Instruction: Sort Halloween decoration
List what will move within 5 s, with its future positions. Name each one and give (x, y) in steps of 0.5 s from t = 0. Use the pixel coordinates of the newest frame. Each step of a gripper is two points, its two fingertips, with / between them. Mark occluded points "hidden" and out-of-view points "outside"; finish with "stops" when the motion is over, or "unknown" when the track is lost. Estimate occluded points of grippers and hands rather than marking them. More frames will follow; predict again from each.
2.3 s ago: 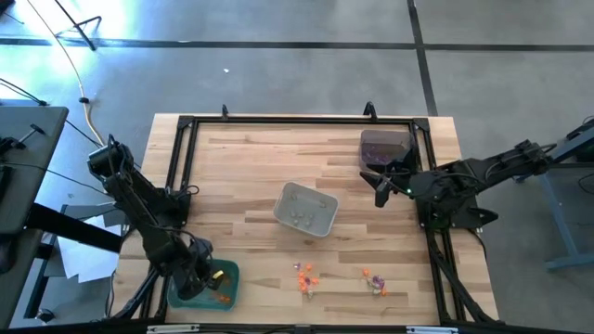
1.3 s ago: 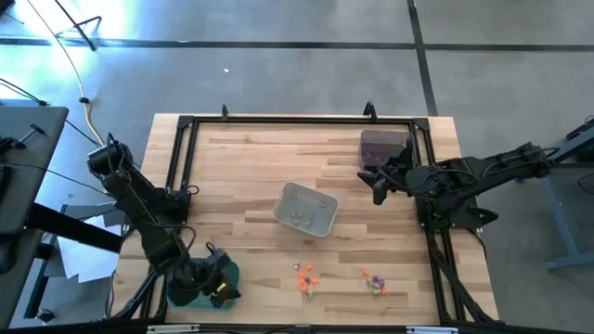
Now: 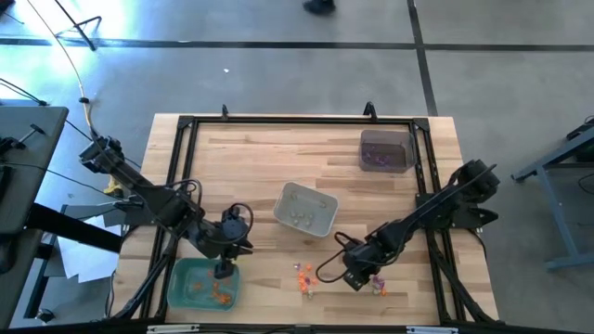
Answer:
small orange decoration: hidden hidden hidden hidden hidden (323, 234) (314, 214) (305, 191) (303, 183) (304, 180) (304, 177)
robot's left gripper: (253, 249)/(253, 252) (252, 246)/(252, 249) (250, 244)/(250, 248) (249, 243)/(248, 246) (242, 242)/(241, 246) (238, 240)/(237, 244) (247, 224)/(247, 228) (264, 168)/(266, 172) (284, 170)/(286, 174) (292, 175)/(296, 184) (298, 175)/(302, 185)
robot's right gripper: (359, 282)/(365, 277) (362, 272)/(368, 266) (363, 275)/(369, 269) (366, 274)/(367, 273) (362, 273)/(362, 273) (340, 250)/(340, 250) (318, 214)/(318, 214) (306, 185)/(306, 185) (306, 179)/(306, 179) (308, 174)/(308, 174) (308, 173)/(308, 173)

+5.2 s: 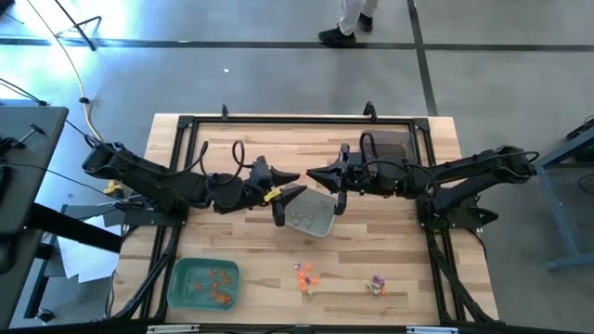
small orange decoration: (304, 175) (304, 175) (303, 175) (302, 177) (275, 202) hidden hidden hidden hidden (208, 282) (208, 282)
robot's left gripper: (302, 176)/(307, 186) (305, 173)/(308, 181) (307, 177)/(307, 177) (307, 178)/(307, 178) (288, 189)/(288, 189) (214, 263)/(214, 263) (198, 274)/(198, 275) (201, 275)/(203, 279) (230, 290)/(231, 294) (262, 263)/(261, 268) (270, 254)/(268, 260)
robot's right gripper: (308, 173)/(308, 173) (308, 174)/(308, 174) (308, 176)/(308, 176) (307, 180)/(308, 174) (315, 182)/(316, 172) (323, 194)/(325, 187) (325, 191)/(328, 183) (325, 189)/(328, 182) (325, 189)/(328, 183) (346, 232)/(350, 228) (367, 268)/(373, 263)

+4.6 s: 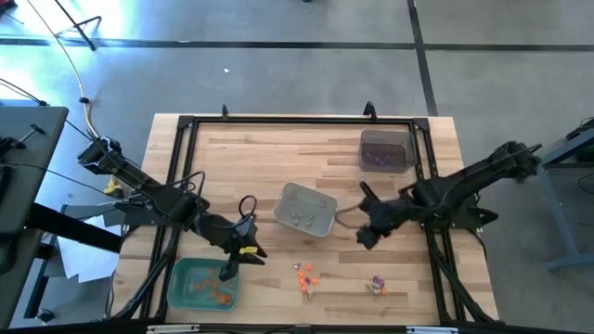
robot's right gripper: (356, 240)/(361, 236) (367, 273)/(374, 269) (368, 288)/(375, 283) (365, 289)/(372, 284) (373, 281)/(380, 276) (372, 281)/(379, 276) (372, 282)/(379, 277) (376, 279)/(377, 278) (377, 278)/(377, 278) (371, 273)/(371, 273) (357, 251)/(357, 251)

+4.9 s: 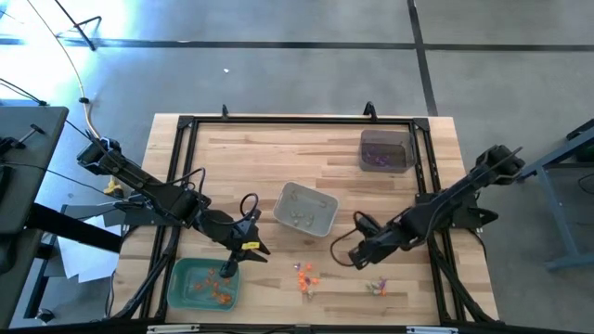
robot's left gripper: (270, 256)/(267, 261) (269, 256)/(267, 261) (270, 255)/(268, 260) (271, 254)/(269, 259) (280, 240)/(279, 246) (276, 210)/(276, 215) (255, 154)/(256, 159) (249, 126)/(251, 131) (251, 100)/(253, 105) (253, 88)/(256, 93) (250, 83)/(253, 86)
robot's right gripper: (358, 256)/(358, 256) (352, 224)/(352, 224) (356, 178)/(356, 178) (360, 174)/(360, 174) (352, 175)/(352, 175) (334, 169)/(337, 167) (322, 176)/(326, 172) (320, 179)/(322, 175) (318, 187)/(320, 183) (313, 188)/(314, 184) (310, 190)/(310, 186)

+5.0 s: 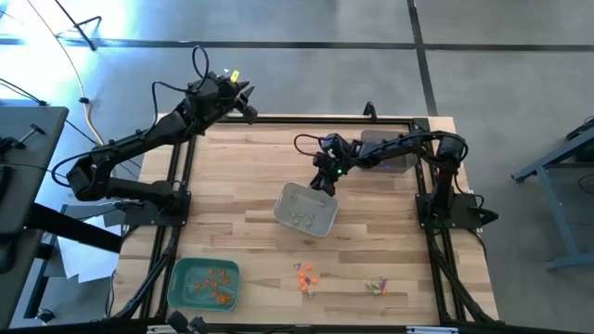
grey plastic bin: (305, 209) (305, 209) (305, 210) (304, 217) (303, 226) stops
robot's left gripper: (250, 83)/(253, 86) (250, 83)/(253, 86) (253, 93)/(256, 95) (251, 100)/(254, 104) (245, 95)/(248, 98) (242, 93)/(245, 96) (244, 94)/(247, 97) stops
robot's right gripper: (310, 190)/(310, 186) (310, 188)/(310, 183) (306, 185)/(308, 181) (301, 196)/(303, 192) (299, 198)/(301, 194) (303, 193)/(306, 189) (298, 189)/(300, 187) (308, 196)/(311, 192) (308, 194)/(311, 190) (313, 201)/(316, 197) (315, 205)/(318, 201)

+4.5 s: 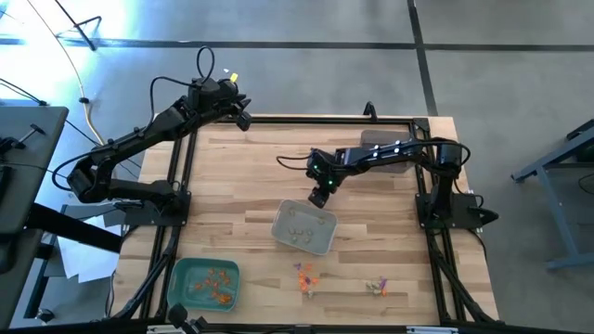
robot's left gripper: (246, 96)/(249, 99) (246, 96)/(249, 99) (246, 96)/(249, 99) (246, 96)/(249, 99) (246, 96)/(249, 99) (246, 96)/(249, 99) (246, 96)/(249, 99) (246, 100)/(249, 103) (245, 100)/(249, 103) (245, 107)/(249, 109) (244, 109)/(248, 111)
robot's right gripper: (313, 201)/(316, 197) (315, 205)/(318, 201) (316, 203)/(316, 201) (316, 192)/(317, 192) (315, 175)/(315, 175) (328, 156)/(328, 156) (350, 142)/(350, 142) (366, 122)/(366, 122) (389, 141)/(389, 141) (384, 155)/(384, 155) (381, 154)/(381, 154)

